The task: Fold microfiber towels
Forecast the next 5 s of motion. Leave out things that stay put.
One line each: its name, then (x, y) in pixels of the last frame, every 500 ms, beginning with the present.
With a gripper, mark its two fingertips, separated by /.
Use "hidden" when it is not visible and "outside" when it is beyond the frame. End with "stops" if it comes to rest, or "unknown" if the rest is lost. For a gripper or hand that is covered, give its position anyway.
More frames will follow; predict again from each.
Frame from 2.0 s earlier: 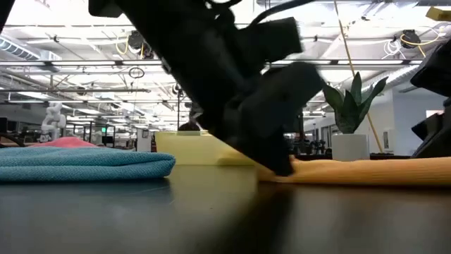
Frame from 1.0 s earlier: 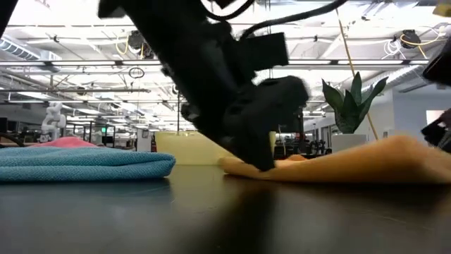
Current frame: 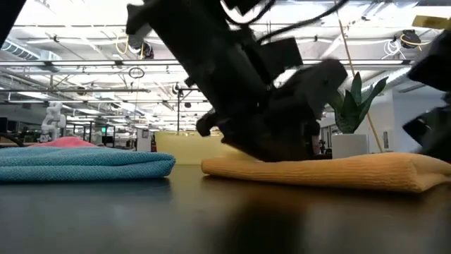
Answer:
orange microfiber towel: (337, 171) (347, 172) (363, 176) (372, 176) (373, 178) (378, 173) (386, 168) (399, 166) (381, 143) (370, 148) (372, 145)
left gripper: (307, 165)/(292, 164) (305, 135)/(294, 134) (330, 159)/(317, 158) (362, 131)/(349, 130) (329, 153)/(318, 151) (306, 164)/(297, 162) (287, 165)/(281, 163) (264, 160)/(260, 158) (263, 177)/(262, 174) (267, 178)/(266, 173) (271, 173)/(269, 170)
right gripper: (410, 159)/(416, 162) outside outside outside outside outside outside outside (353, 100)/(344, 95) (323, 125)/(315, 119) (335, 117)/(326, 108)

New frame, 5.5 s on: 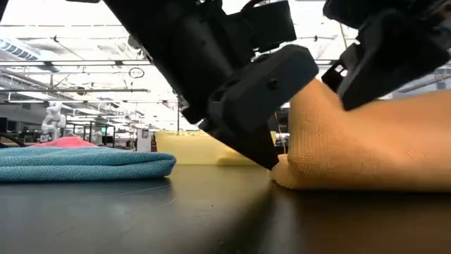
orange microfiber towel: (373, 143) (372, 150) (371, 157) (370, 159) (370, 158) (370, 158) (370, 158) (370, 159) (370, 159) stops
left gripper: (275, 168)/(273, 166) (282, 158)/(279, 156) (288, 147)/(284, 146) (297, 128)/(292, 127) (270, 147)/(266, 146) (276, 168)/(272, 166) (307, 172)/(302, 169) (328, 177)/(323, 173) (328, 157)/(323, 155) (319, 140)/(311, 138) (312, 148)/(301, 147)
right gripper: (347, 109)/(338, 98) (339, 125)/(331, 117) (331, 140)/(324, 136) (326, 145)/(320, 142) (325, 144)/(318, 141) (327, 144)/(320, 141) (329, 143)/(323, 140) (330, 142)/(324, 139) (331, 142)/(324, 139) (328, 142)/(322, 139) (323, 141)/(318, 139)

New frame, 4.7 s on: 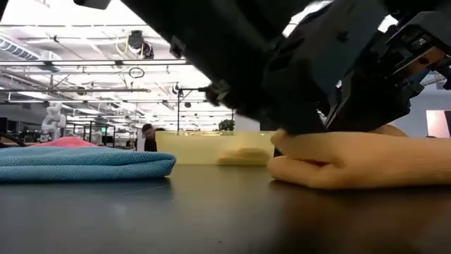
orange microfiber towel: (368, 159) (366, 162) (366, 161) (366, 160) (366, 161) (358, 161) (337, 163) (331, 162) stops
left gripper: (321, 143)/(311, 142) (305, 152)/(295, 150) (317, 129)/(307, 128) (299, 140)/(292, 139) (298, 130)/(291, 129) (289, 106)/(283, 106) (281, 146)/(274, 145) (277, 81)/(272, 80) (358, 71)/(351, 68) (342, 158)/(337, 133) (328, 179)/(323, 162)
right gripper: (326, 142)/(320, 139) (321, 140)/(316, 138) (360, 124)/(354, 120) (368, 138)/(363, 134) (367, 126)/(363, 123) (387, 113)/(382, 109) (411, 160)/(406, 153) (391, 150)/(385, 144) outside outside outside

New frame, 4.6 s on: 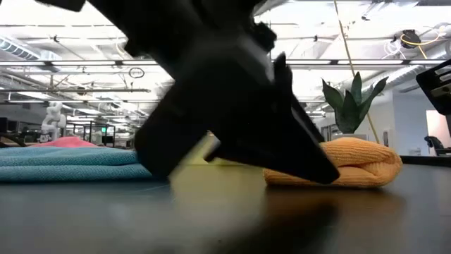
orange microfiber towel: (330, 162) (335, 165) (353, 167) (364, 170) (343, 145) (286, 97) (233, 91) (209, 123) (203, 141) (199, 146) (198, 149)
left gripper: (333, 180)/(328, 150) (332, 180)/(326, 161) (351, 190)/(342, 153) (374, 194)/(364, 165) (359, 149)/(354, 137) (296, 70)/(296, 64) (240, 65)/(241, 61) (216, 110)/(218, 107) (206, 132)/(210, 128) (198, 137)/(206, 133) (199, 138)/(205, 136)
right gripper: outside outside outside outside outside outside (420, 124)/(414, 118) (407, 124)/(401, 117) (398, 124)/(392, 113) stops

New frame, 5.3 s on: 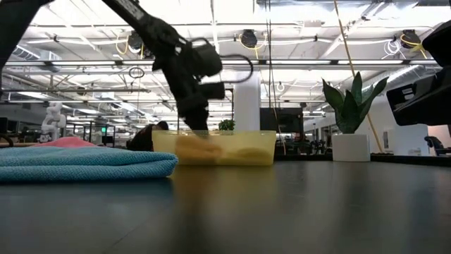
left gripper: (204, 140)/(207, 138) (211, 140)/(214, 138) (205, 144)/(209, 143) (204, 144)/(207, 143) (212, 149)/(215, 147) (214, 137)/(216, 135) (203, 136)/(206, 134) (193, 135)/(195, 134) (186, 135)/(189, 134) outside outside
right gripper: (398, 125)/(393, 113) (399, 126)/(394, 116) (399, 126)/(394, 116) (400, 128)/(395, 119) (400, 131)/(395, 123) (400, 132)/(395, 126) (400, 132)/(395, 126) (400, 132)/(395, 126) (400, 132)/(395, 126) outside outside

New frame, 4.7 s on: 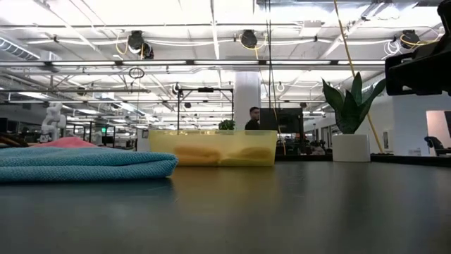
blue microfiber towel: (79, 164) (79, 164) (79, 164) (81, 160) (115, 100) (153, 39) (167, 39) (257, 110) (323, 163) stops
left gripper: outside outside outside outside outside outside outside outside (255, 53)/(235, 86) (250, 111)/(230, 130) (254, 155)/(236, 154)

